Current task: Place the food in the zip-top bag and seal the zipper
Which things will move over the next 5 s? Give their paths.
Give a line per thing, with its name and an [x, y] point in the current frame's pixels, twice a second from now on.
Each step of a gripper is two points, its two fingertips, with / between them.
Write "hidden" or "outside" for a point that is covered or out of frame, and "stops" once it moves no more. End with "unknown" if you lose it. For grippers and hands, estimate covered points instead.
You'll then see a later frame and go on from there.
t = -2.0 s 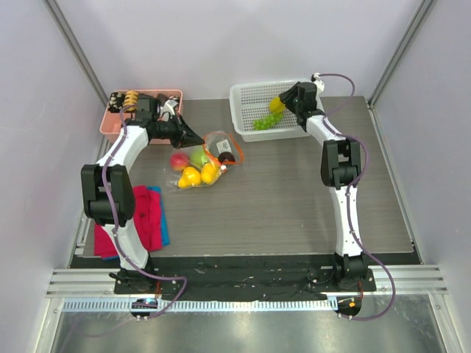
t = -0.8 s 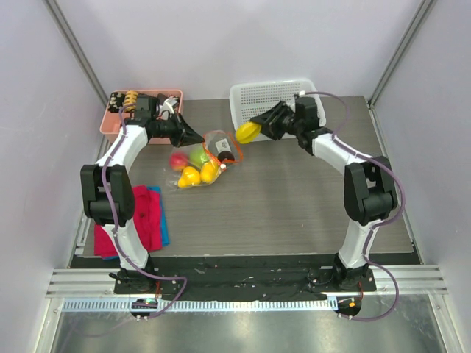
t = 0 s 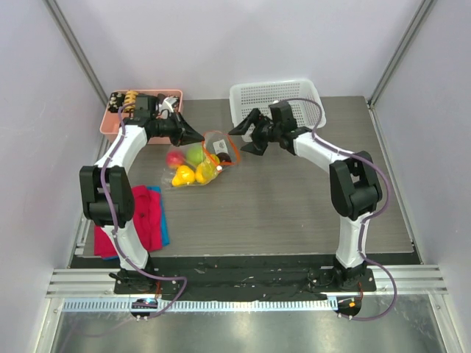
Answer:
yellow star fruit: [209, 166] [209, 166] [209, 166] [209, 166] [209, 166] [209, 165] [208, 164] [207, 164] [201, 167] stops
green grape bunch: hidden [268, 121] [268, 121] [268, 122] [278, 109] [273, 98] [240, 135] [219, 142] [207, 152] [204, 154] [204, 154]
robot's right gripper: [231, 133]/[243, 148] [268, 95]/[283, 101] [264, 121]/[282, 126] [266, 119]/[273, 120] [279, 106]/[280, 107] [282, 81]/[283, 81] [240, 128]/[241, 129] [224, 133]/[224, 133] [206, 143]/[207, 143] [205, 146]/[210, 148] [223, 141]/[230, 141]

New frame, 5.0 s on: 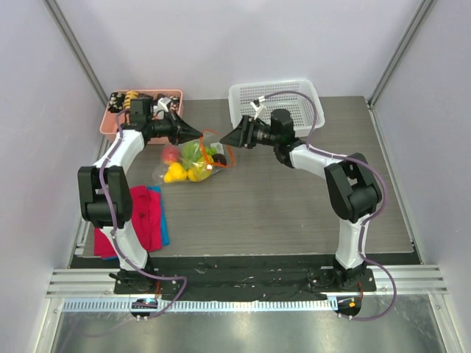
clear zip-top bag with orange zipper: [194, 159] [194, 159] [192, 160] [215, 176] [245, 198] [255, 198] [248, 181] [253, 196] [253, 198] [252, 195] [246, 185]
yellow star fruit: [199, 168] [199, 168] [199, 167] [214, 184] [232, 206] [238, 205] [233, 189] [236, 200] [236, 202] [235, 199] [230, 190]
green grape bunch: [204, 154] [204, 154] [204, 154] hidden hidden hidden [249, 160] hidden hidden hidden [249, 168]
red apple: [170, 154] [170, 154] [169, 154] [209, 178] [260, 207] [272, 211] [265, 194] [269, 211] [270, 212] [271, 213] hidden
green apple: [192, 151] [192, 151] [190, 151] [220, 168] [259, 188] [273, 192] [268, 178] [270, 192] [271, 194] [268, 192] [261, 185]
yellow pear: [175, 173] [175, 173] [174, 173] [204, 194] [243, 222] [252, 225] [244, 207] [247, 219] [248, 221] [244, 219] [230, 209]
yellow mango: [197, 173] [197, 173] [195, 173] [216, 184] [243, 199] [254, 202] [250, 186] [252, 194] [253, 195] [252, 195] [247, 193]
dark purple fruit: [219, 160] [219, 160] [217, 160] [224, 173] [234, 191] [240, 187] [236, 170] [244, 182] [245, 183] [245, 182] [242, 176]
robot's left gripper: [202, 134]/[202, 134] [202, 134]/[202, 134] [201, 137]/[201, 137] [201, 129]/[202, 129] [231, 146]/[231, 146] [196, 150]/[209, 148] [189, 159]/[204, 165] [214, 187]/[226, 203] [222, 181]/[233, 198] [236, 186]/[236, 187] [234, 168]/[235, 169]
robot's right gripper: [221, 141]/[228, 141] [228, 160]/[236, 160] [227, 161]/[227, 161] [231, 146]/[231, 146] [246, 174]/[246, 174] [252, 169]/[252, 169] [250, 153]/[250, 153] [258, 182]/[258, 182] [258, 186]/[258, 186] [259, 185]/[259, 185] [258, 187]/[270, 179]

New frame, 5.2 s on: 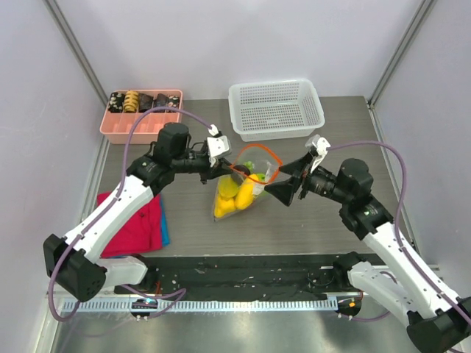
clear zip-top bag with orange zipper: [244, 182] [242, 186] [242, 188] [242, 191] [241, 192] [239, 188] [242, 188] [241, 192] [238, 198] [236, 203] [235, 203]
yellow star fruit: [228, 187] [229, 193] [231, 199] [234, 204] [233, 206] [228, 196] [231, 190] [229, 192] [226, 197] [223, 199] [221, 200]
green apple: [258, 182] [258, 184] hidden hidden hidden hidden hidden hidden [256, 204] [252, 208] [251, 209]
yellow pear: [224, 205] [224, 209] [232, 216] [243, 222] [243, 223] [232, 215] [228, 211] [225, 213] [218, 217] [213, 217] [212, 218]
yellow mango: [246, 193] [248, 197] [248, 200] hidden hidden [247, 195] [249, 192] [249, 195] [245, 205] [241, 207] [241, 208]
dark purple fruit: [241, 174] [242, 177] hidden hidden hidden hidden hidden [238, 181] [238, 189] stops
robot's left gripper: [233, 169]/[234, 171] [234, 179]/[234, 180] [234, 185]/[234, 186] [234, 188]/[234, 189] [235, 193]/[235, 194] [210, 153]/[225, 175] [221, 162]/[235, 176] [237, 171]/[237, 171] [235, 179]/[235, 180] stops
robot's right gripper: [265, 186]/[278, 168] [251, 189]/[254, 157] [239, 185]/[236, 163] [241, 184]/[235, 163] [232, 185]/[232, 184] [237, 170]/[237, 170] [243, 168]/[243, 168] [244, 169]/[244, 169] [241, 185]/[245, 162] [233, 185]/[234, 170] [232, 178]/[232, 176]

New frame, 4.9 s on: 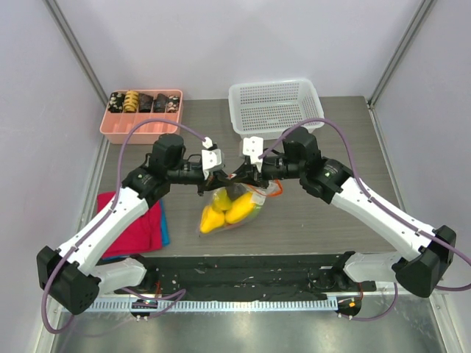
clear zip-top bag with orange zipper: [235, 204] [235, 202] [235, 201] [236, 198] [235, 194] [231, 192] [230, 189] [234, 192] [233, 187] [245, 190] [294, 177]
yellow star fruit: [222, 200] [221, 199] [221, 198] [219, 193] [216, 188] [212, 184] [212, 180] [216, 180] [218, 177] [230, 177] [292, 159]
green apple: [251, 209] [250, 208] [249, 206] [253, 208] [253, 204] [249, 204] [247, 203] [248, 207] [247, 200] [254, 207] [288, 200]
yellow pear: [212, 218] [212, 218] [212, 216] [207, 210] [206, 205] [202, 201] [200, 197] [203, 195] [202, 189] [216, 188] [282, 172]
yellow mango: [241, 208] [240, 207] [240, 205] [236, 206] [234, 200] [230, 198] [227, 197] [230, 198] [230, 194] [238, 196] [284, 178]
dark purple fruit: [235, 192] [235, 191] [235, 190] [237, 187] [235, 182] [231, 179] [230, 178] [235, 181] [237, 179] [241, 182] hidden
robot's left gripper: [234, 183]/[234, 183] [233, 183]/[234, 183] [232, 181]/[232, 182] [227, 177]/[228, 177] [219, 170]/[219, 171] [214, 165]/[214, 165] [215, 165]/[215, 165] [224, 165]/[224, 166] [228, 166]/[228, 167] [233, 164]/[233, 165] [223, 139]/[236, 157]
robot's right gripper: [231, 178]/[231, 176] [237, 175]/[237, 173] [245, 178]/[245, 176] [261, 178]/[261, 176] [273, 181]/[273, 179] [284, 188]/[284, 187] [286, 199]/[287, 184] [257, 178]/[260, 160] [251, 185]/[254, 169] [253, 183]/[253, 183] [302, 166]/[302, 166]

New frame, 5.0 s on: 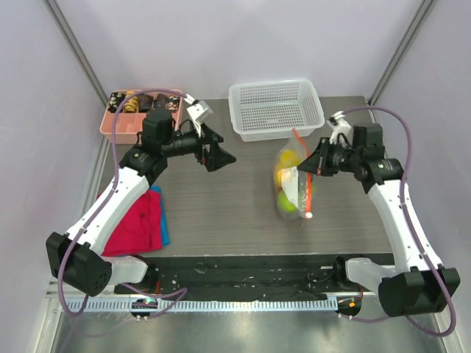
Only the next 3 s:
clear zip-top bag with orange zipper: [293, 177] [325, 171] [351, 143] [355, 161] [358, 171] stops
yellow star fruit: [290, 159] [342, 178] [369, 153] [377, 160] [381, 174] [381, 174] hidden
green grape bunch: hidden [327, 183] [353, 154] hidden hidden hidden hidden
red apple: hidden [313, 182] [339, 151] [348, 151] [350, 154] [350, 154] hidden
green apple: [288, 201] [311, 171] [340, 139] [339, 157] [348, 165] [348, 165] hidden
yellow pear: [282, 172] hidden hidden [365, 148] [369, 154] [369, 154] hidden
yellow mango: [284, 178] hidden [359, 134] [362, 152] [370, 165] [370, 165] hidden
dark purple fruit: hidden [341, 173] [366, 146] hidden hidden hidden hidden
robot's left gripper: [224, 140]/[236, 158] [218, 134]/[232, 152] [218, 136]/[232, 154] [218, 142]/[231, 160] [203, 156]/[219, 167] [178, 169]/[199, 170] [155, 185]/[180, 186]
robot's right gripper: [298, 167]/[298, 167] [345, 154]/[345, 154] [374, 130]/[374, 130] [369, 166]/[369, 166] [372, 180]/[380, 207] [353, 160]/[372, 181] [307, 166]/[333, 168]

